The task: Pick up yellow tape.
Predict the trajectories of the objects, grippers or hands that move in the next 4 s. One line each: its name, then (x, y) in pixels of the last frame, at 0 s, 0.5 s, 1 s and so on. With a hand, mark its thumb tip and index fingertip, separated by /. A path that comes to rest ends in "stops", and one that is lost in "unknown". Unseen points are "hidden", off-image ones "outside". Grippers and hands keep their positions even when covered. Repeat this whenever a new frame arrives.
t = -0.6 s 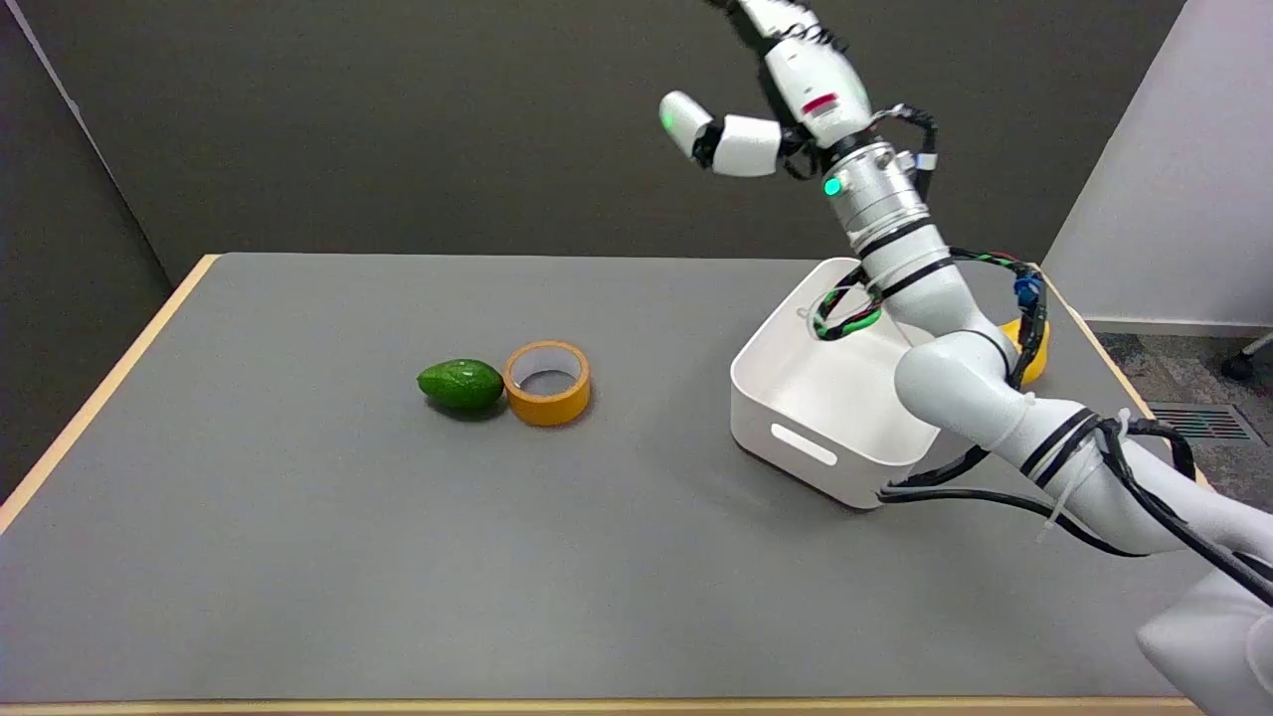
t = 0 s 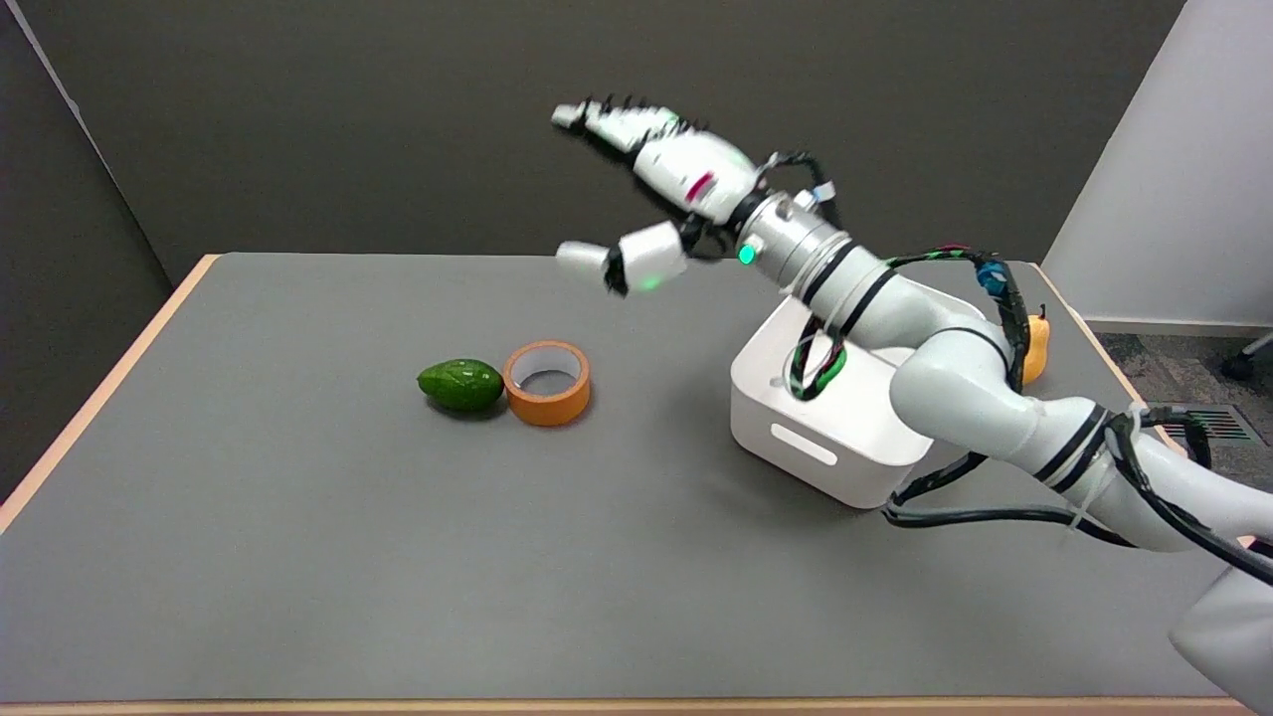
white robot hand: (563, 255)/(557, 117) (551, 330)/(540, 198) (540, 393)/(526, 268) (535, 412)/(521, 294) (525, 414)/(515, 300) (525, 420)/(513, 317) (524, 418)/(521, 319) (524, 413)/(530, 317) (523, 410)/(537, 316)

